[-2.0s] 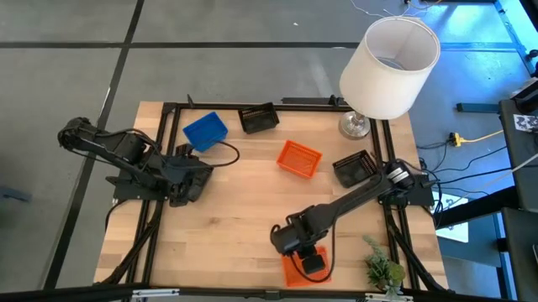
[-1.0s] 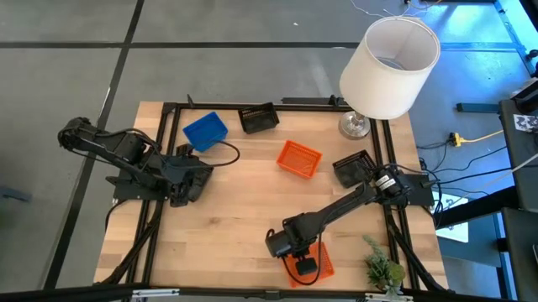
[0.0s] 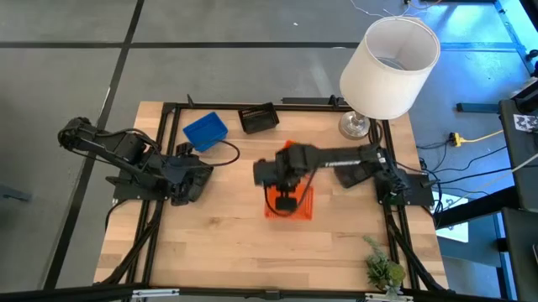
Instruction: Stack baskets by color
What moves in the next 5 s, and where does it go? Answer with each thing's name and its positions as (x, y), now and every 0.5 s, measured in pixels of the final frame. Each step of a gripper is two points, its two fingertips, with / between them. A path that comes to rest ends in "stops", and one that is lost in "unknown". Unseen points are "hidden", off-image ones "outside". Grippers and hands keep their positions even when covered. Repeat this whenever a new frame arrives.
orange basket: (289, 201) (291, 157) (298, 154) (296, 160) stops
robot's left gripper: (205, 180)/(205, 180) (206, 178)/(206, 178) (206, 174)/(206, 174) (207, 173)/(207, 173) (207, 173)/(207, 173) (207, 173)/(207, 173) (207, 173)/(207, 173) (207, 173)/(207, 173) (214, 144)/(214, 144) (218, 135)/(219, 136) (235, 114)/(238, 118)
robot's right gripper: (283, 187)/(283, 187) (288, 138)/(288, 138) (301, 140)/(301, 140) (295, 145)/(296, 145) (293, 149)/(293, 147) (293, 149)/(293, 148) (292, 151)/(294, 147) (296, 151)/(299, 146) (293, 147)/(295, 141) (306, 143)/(307, 137) (332, 154)/(336, 149)

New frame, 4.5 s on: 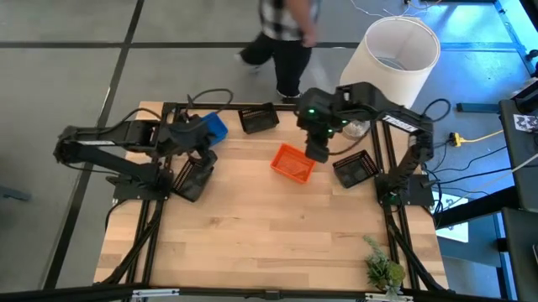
black basket: (258, 118) (258, 118) (258, 118) (258, 118) (258, 118) (258, 118) (257, 119) (254, 118) (241, 123) (217, 138) (203, 160)
robot's left gripper: (218, 135)/(219, 136) (235, 114)/(238, 118) (261, 117)/(263, 122) (256, 123)/(257, 127) (253, 125)/(254, 129) (252, 126)/(252, 130) (251, 130)/(252, 134) (248, 133)/(248, 134) (242, 130)/(242, 130) (224, 155)/(224, 155) (211, 181)/(211, 181)
robot's right gripper: (306, 143)/(307, 137) (332, 154)/(336, 149) (338, 156)/(341, 151) (337, 155)/(340, 150) stops

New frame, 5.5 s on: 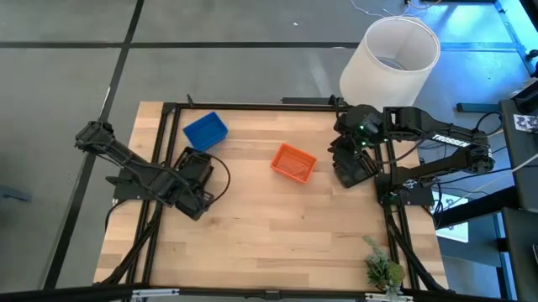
black basket: (192, 169) (192, 169) (192, 173) (194, 174) (197, 178) (205, 184) (210, 187) stops
black basket: (192, 179) (192, 179) (192, 179) (193, 179) (197, 180) (205, 185) (210, 188) stops
robot's left gripper: (196, 189)/(196, 189) (194, 189)/(194, 189) (193, 192)/(193, 192) (194, 192)/(194, 192) (196, 197)/(196, 197) (207, 206)/(207, 206) (212, 208)/(213, 209) (212, 206)/(215, 208) (214, 201)/(217, 203) (214, 185)/(216, 187) (214, 183)/(216, 185)
robot's right gripper: (328, 150)/(330, 145) (328, 150)/(330, 145) (328, 151)/(330, 145) (328, 151)/(330, 145) (328, 151)/(330, 145) (328, 152)/(330, 146) (328, 152)/(330, 146) (328, 152)/(330, 146) (332, 156)/(334, 150) (340, 171)/(338, 165) (340, 166)/(339, 160)

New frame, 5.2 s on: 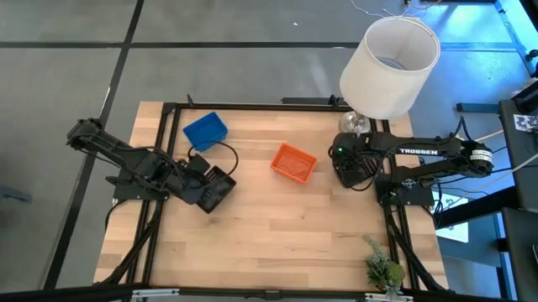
black basket: (356, 169) (355, 171) (346, 165) (332, 151) (315, 138) (302, 135) (296, 137) stops
robot's left gripper: (214, 183)/(216, 185) (214, 183)/(216, 185) (214, 183)/(216, 185) (214, 183)/(216, 185) (234, 165)/(236, 168) (256, 146)/(257, 149) (261, 142)/(261, 142) (266, 135)/(269, 139) (278, 135)/(280, 139) (278, 134)/(280, 138) (276, 128)/(278, 132)
robot's right gripper: (342, 164)/(341, 159) (339, 166)/(338, 160) (339, 168)/(339, 167) (329, 148)/(329, 148) (320, 118)/(320, 118) (301, 120)/(301, 120) stops

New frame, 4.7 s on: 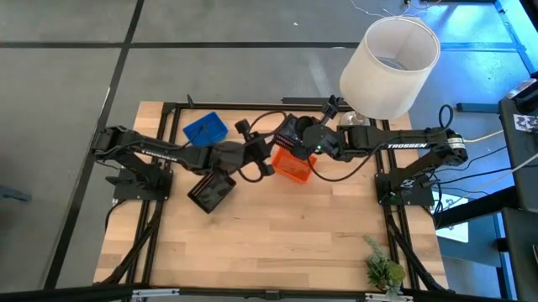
black basket: (294, 137) (294, 137) (294, 136) (294, 136) (293, 139) (279, 145) (252, 162) (236, 167) (223, 167) (208, 188) (195, 196)
robot's left gripper: (275, 131)/(277, 135) (277, 128)/(279, 132) (280, 131)/(283, 135) (278, 128)/(278, 128) (277, 126)/(277, 126) (264, 132)/(264, 132) (236, 148)/(236, 148) (204, 165)/(204, 165) (201, 161)/(201, 161) (191, 174)/(191, 174) (189, 175)/(189, 175)
robot's right gripper: (299, 120)/(299, 120) (299, 120)/(299, 120) (299, 120)/(299, 120) (299, 120)/(299, 120) (295, 126)/(297, 122) (296, 132)/(300, 123) (304, 132)/(309, 123) (304, 132)/(309, 123) stops

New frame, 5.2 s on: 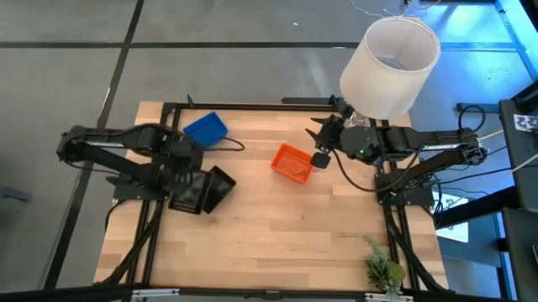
black basket: (190, 192) (199, 188) (205, 190) (209, 195) stops
robot's left gripper: (191, 168)/(191, 168) (204, 164)/(204, 164) (213, 167)/(213, 167) (218, 171)/(217, 172) (218, 167)/(217, 170) (212, 172)/(211, 173) (213, 163)/(213, 163) (198, 147)/(198, 147) (183, 143)/(183, 143) (178, 144)/(178, 144) (188, 145)/(188, 145)
robot's right gripper: (306, 129)/(311, 119) (306, 129)/(311, 119) (307, 129)/(312, 120) (307, 129)/(312, 120) (307, 129)/(312, 120) (308, 128)/(312, 120) (324, 137)/(324, 137) (339, 150)/(339, 150) (353, 151)/(353, 151) (361, 151)/(361, 151) (365, 150)/(365, 150)

